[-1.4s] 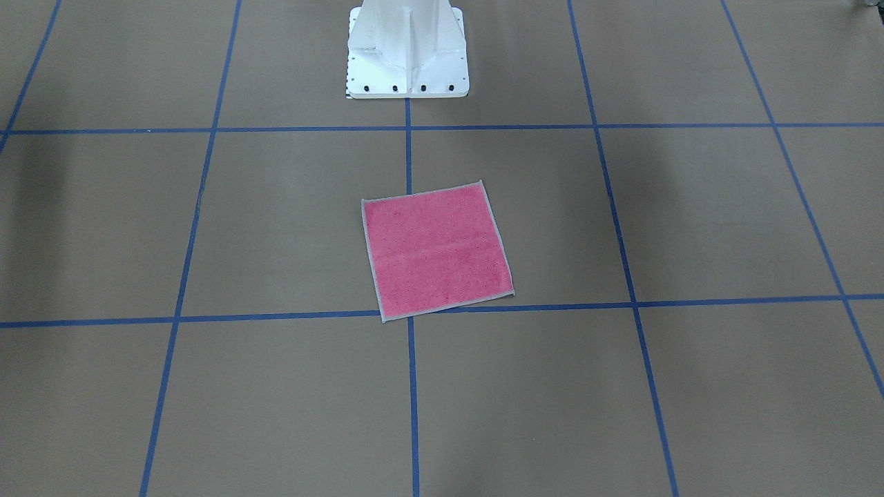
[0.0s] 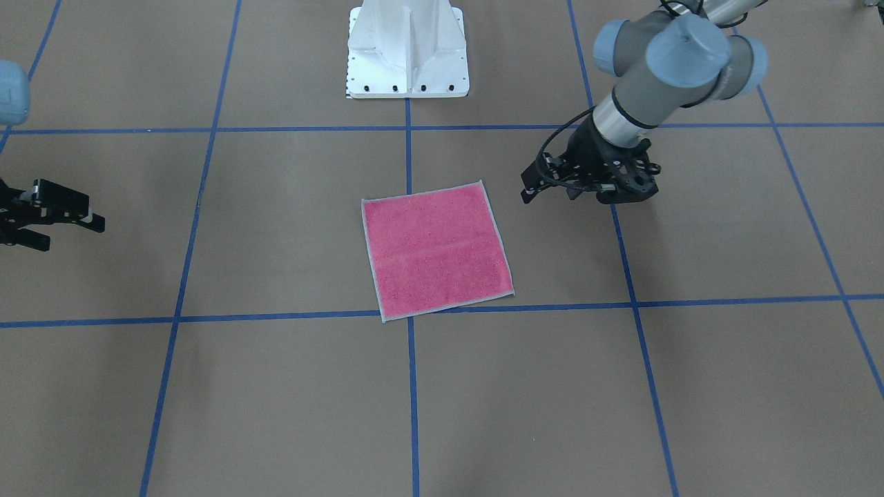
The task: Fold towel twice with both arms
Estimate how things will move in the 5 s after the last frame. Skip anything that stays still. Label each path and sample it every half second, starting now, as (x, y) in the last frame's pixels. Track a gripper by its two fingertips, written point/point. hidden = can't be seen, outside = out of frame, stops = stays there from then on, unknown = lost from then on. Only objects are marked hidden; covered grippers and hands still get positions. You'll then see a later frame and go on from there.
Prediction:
robot's left gripper: (567, 197)/(525, 199) (509, 181)/(471, 188) (497, 188)/(460, 195) (492, 193)/(457, 199) (478, 193)/(456, 198) (475, 190)/(454, 194) (462, 191)/(462, 191) stops
robot's right gripper: (102, 227)/(51, 246) (177, 230)/(127, 246) (238, 238)/(190, 253) (256, 240)/(208, 253) (257, 239)/(210, 253) (258, 239)/(211, 252) (272, 233)/(225, 247) (348, 222)/(302, 230) (383, 210)/(340, 215) stops

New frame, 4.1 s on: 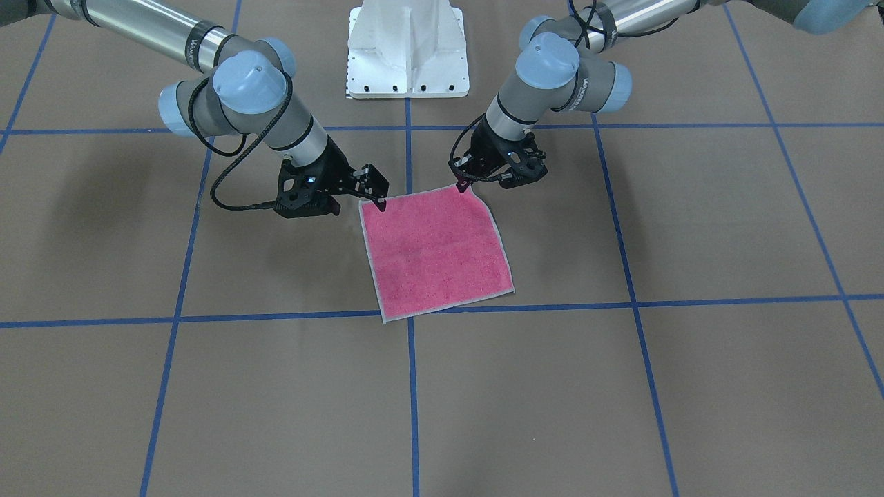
pink and grey towel: (437, 250) (437, 250) (437, 250) (437, 250) (437, 250) (437, 247) (438, 248) (440, 257) (442, 267) (444, 275) (444, 276)
robot's left gripper: (459, 190)/(458, 190) (459, 190)/(458, 190) (459, 190)/(459, 190) (459, 190)/(458, 190) (458, 189)/(458, 189) (458, 181)/(458, 181) (472, 194)/(472, 194) (486, 212)/(486, 212) (494, 235)/(493, 235) (498, 244)/(498, 245) (503, 250)/(503, 251)
robot's right gripper: (384, 210)/(341, 214) (384, 212)/(345, 215) (382, 214)/(346, 216) (372, 217)/(359, 217) (369, 213)/(369, 213) (376, 208)/(376, 208) (377, 216)/(377, 216) (385, 237)/(385, 237) (382, 260)/(382, 260) (385, 277)/(385, 277) (382, 284)/(381, 284)

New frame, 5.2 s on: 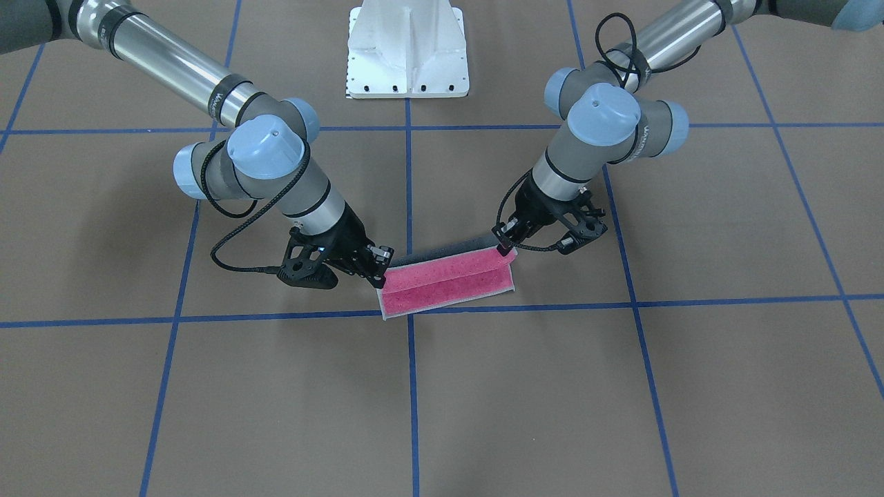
robot's left gripper: (501, 253)/(501, 253) (496, 257)/(496, 257) (498, 258)/(496, 259) (518, 253)/(489, 268) (519, 255)/(485, 273) (503, 261)/(469, 281) (489, 272)/(454, 292) (471, 282)/(436, 303) (454, 292)/(417, 314) (456, 301)/(420, 323) (479, 318)/(441, 342)
robot's right gripper: (382, 287)/(382, 287) (386, 288)/(386, 288) (389, 289)/(384, 289) (402, 288)/(368, 286) (402, 290)/(359, 286) (383, 303)/(338, 300) (369, 311)/(324, 308) (361, 313)/(315, 310) (353, 316)/(308, 313) (351, 314)/(305, 311) (376, 291)/(333, 289)

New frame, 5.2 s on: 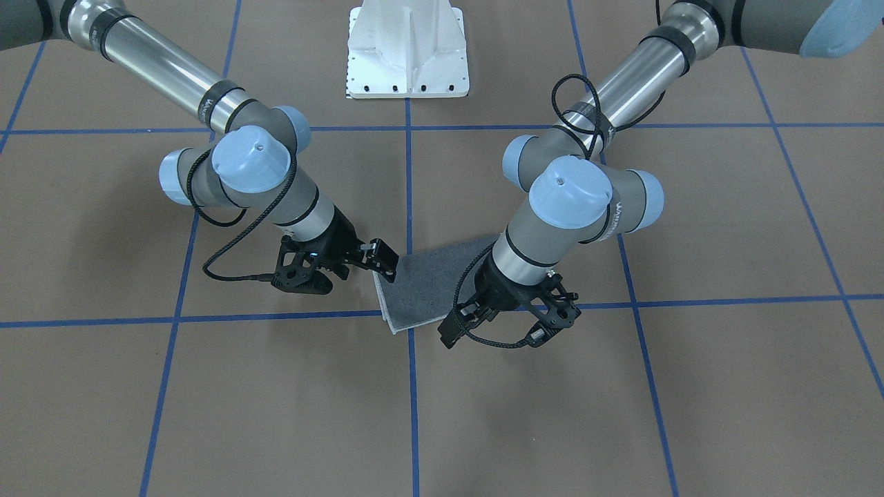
pink and grey towel: (446, 282) (446, 282) (446, 282) (446, 282) (447, 281) (443, 267) (446, 240) (467, 218) stops
robot's left gripper: (484, 319)/(446, 343) (487, 320)/(449, 344) (490, 320)/(453, 344) (493, 320)/(456, 344) (494, 320)/(456, 344) (496, 323)/(459, 347) (503, 324)/(466, 348) (518, 324)/(484, 348) (520, 324)/(485, 348) (538, 330)/(503, 354) (582, 308)/(550, 330)
robot's right gripper: (393, 281)/(349, 279) (405, 271)/(362, 270) (402, 273)/(365, 272) (396, 275)/(369, 274) (384, 274)/(383, 274) (386, 250)/(385, 250) (425, 186)/(424, 186) (479, 165)/(479, 165) (497, 162)/(485, 165) (510, 153)/(465, 164) (434, 197)/(388, 207)

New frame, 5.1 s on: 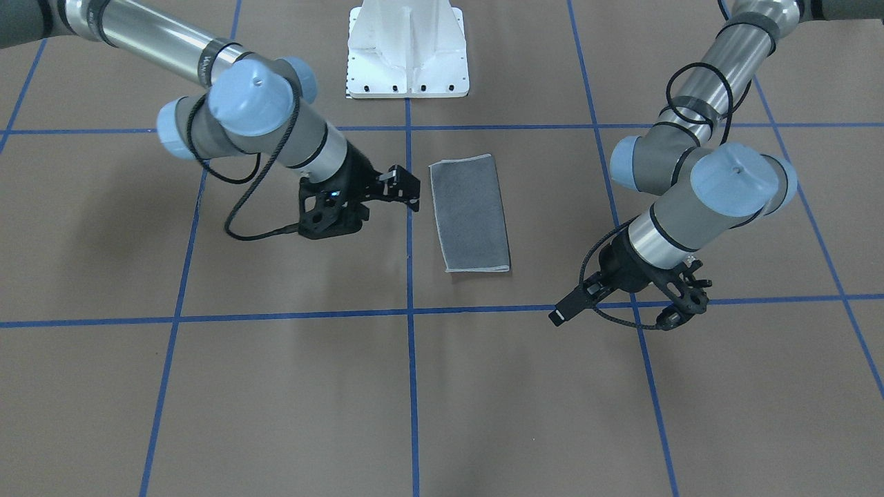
pink and grey towel: (470, 214) (470, 214) (470, 214) (470, 214) (469, 214) (469, 213) (468, 213) (472, 225) (476, 241) (479, 253) (479, 255)
robot's left gripper: (585, 300)/(553, 321) (561, 234)/(531, 249) (511, 173)/(479, 185) (495, 156)/(464, 167) (493, 156)/(465, 167) (487, 160)/(469, 167) (474, 159)/(473, 160) (469, 162)/(469, 162) (482, 196)/(481, 196) (471, 238)/(471, 239) (472, 256)/(471, 257)
robot's right gripper: (418, 208)/(372, 217) (352, 254)/(303, 262) (345, 260)/(295, 268) (346, 260)/(296, 268) (347, 260)/(297, 267) (346, 261)/(297, 268) (345, 262)/(295, 269) (345, 263)/(295, 270) (345, 263)/(295, 270) (344, 265)/(295, 271) (342, 271)/(292, 278)

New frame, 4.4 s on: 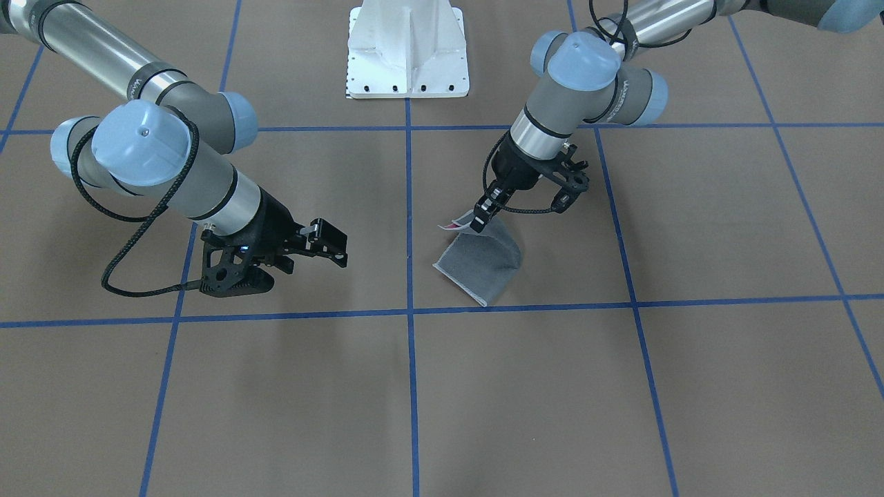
robot's left gripper: (476, 228)/(475, 229) (471, 255)/(471, 255) (472, 257)/(472, 257) (480, 263)/(479, 264) (489, 274)/(488, 275) (482, 281)/(482, 282) (490, 269)/(480, 295) (484, 276)/(472, 306) (504, 301)/(493, 333) (504, 310)/(492, 344) (531, 318)/(518, 355)
robot's right gripper: (345, 263)/(295, 270) (342, 270)/(292, 277) (342, 272)/(292, 278) (343, 272)/(293, 278) (343, 272)/(293, 278) (343, 273)/(292, 279) (342, 273)/(292, 280) (341, 274)/(291, 280) (340, 276)/(290, 282) (341, 277)/(291, 283) (378, 261)/(327, 271)

